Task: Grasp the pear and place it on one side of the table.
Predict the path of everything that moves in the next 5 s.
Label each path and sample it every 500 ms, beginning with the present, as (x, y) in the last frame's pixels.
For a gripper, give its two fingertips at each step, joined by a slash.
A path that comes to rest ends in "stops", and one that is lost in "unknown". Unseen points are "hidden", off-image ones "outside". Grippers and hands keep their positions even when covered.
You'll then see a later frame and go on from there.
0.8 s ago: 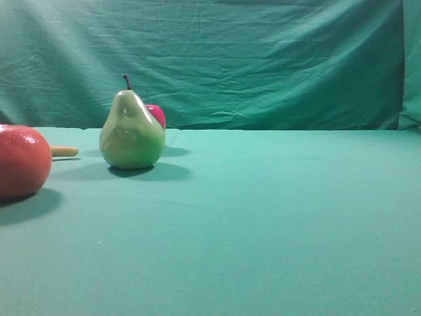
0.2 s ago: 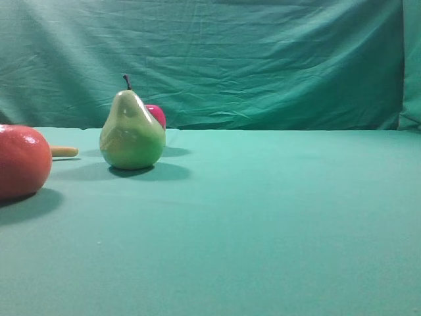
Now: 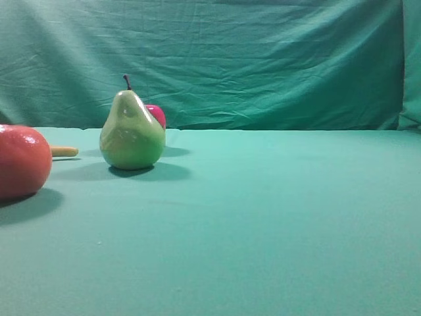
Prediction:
green pear: (132, 132) (132, 132) (132, 132) (132, 132) (132, 132) (133, 132) (159, 112) (186, 93) (262, 108) (338, 122) (414, 137)
black robot gripper: outside outside outside outside (322, 21)/(332, 24) (130, 57)/(203, 54) (143, 76)/(203, 68) (160, 94)/(205, 82) (243, 89)/(277, 82) (327, 84)/(348, 83) (410, 79)/(420, 83)

